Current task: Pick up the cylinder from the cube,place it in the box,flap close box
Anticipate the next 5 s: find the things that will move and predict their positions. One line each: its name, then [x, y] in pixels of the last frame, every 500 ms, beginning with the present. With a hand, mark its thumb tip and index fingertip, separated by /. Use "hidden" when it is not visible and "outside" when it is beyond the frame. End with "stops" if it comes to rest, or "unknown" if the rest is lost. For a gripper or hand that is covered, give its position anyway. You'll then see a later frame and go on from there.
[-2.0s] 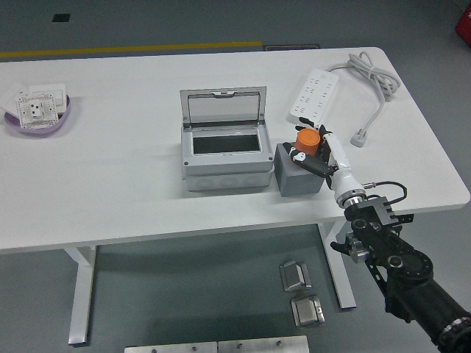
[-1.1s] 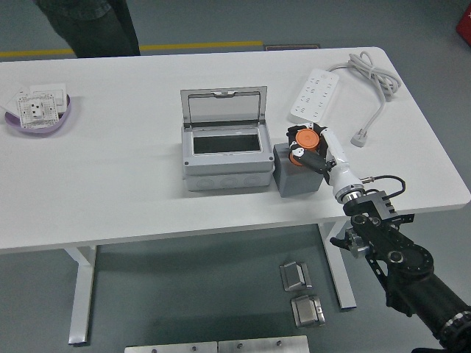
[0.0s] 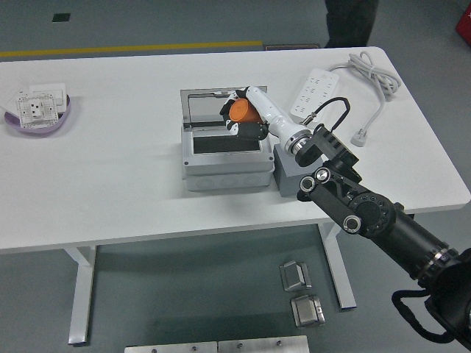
orange cylinder: [247, 115] [243, 123] [245, 129] [247, 136] hidden hidden hidden hidden hidden hidden hidden
transparent hinged box lid: [224, 107] [224, 107] [224, 107] [224, 107] [224, 107] [224, 107] [224, 107] [224, 108] [224, 114] [225, 130] [225, 138]
five-fingered robot hand: [228, 124]/[222, 112] [223, 133]/[217, 120] [223, 136]/[215, 121] [216, 143]/[207, 118] [196, 156]/[196, 111] [205, 108]/[208, 61] [220, 77]/[227, 44] [219, 94]/[224, 66] [214, 120]/[216, 92] [209, 145]/[209, 115] [228, 152]/[223, 121]
human hand on the left: outside [389, 5]/[378, 12] [467, 7]/[461, 15] outside outside outside outside [149, 10]/[142, 13] [127, 15]/[121, 20] [117, 26]/[111, 32] [106, 23]/[105, 31]
human hand on the right: outside outside outside outside outside outside outside [213, 76]/[216, 88] [214, 90]/[218, 101] [214, 97]/[220, 111] [213, 97]/[221, 110]

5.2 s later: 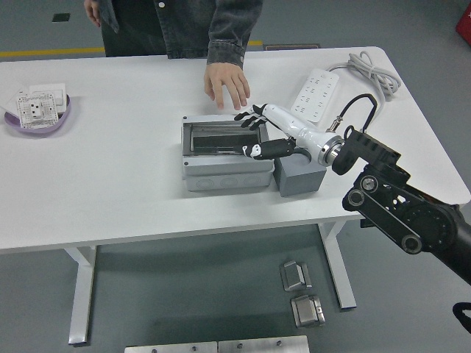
five-fingered robot hand: [242, 150]/[235, 118] [286, 105]/[294, 74] [333, 129]/[339, 110] [347, 127]/[353, 104] [359, 117]/[365, 96] [371, 107]/[379, 88] [381, 105]/[390, 88] [367, 109]/[375, 93] [367, 106]/[375, 90] [368, 102]/[375, 85] [378, 95]/[388, 76]
human hand on the right: [212, 99]/[221, 108] [24, 40]/[34, 48] outside outside outside outside outside outside outside outside outside

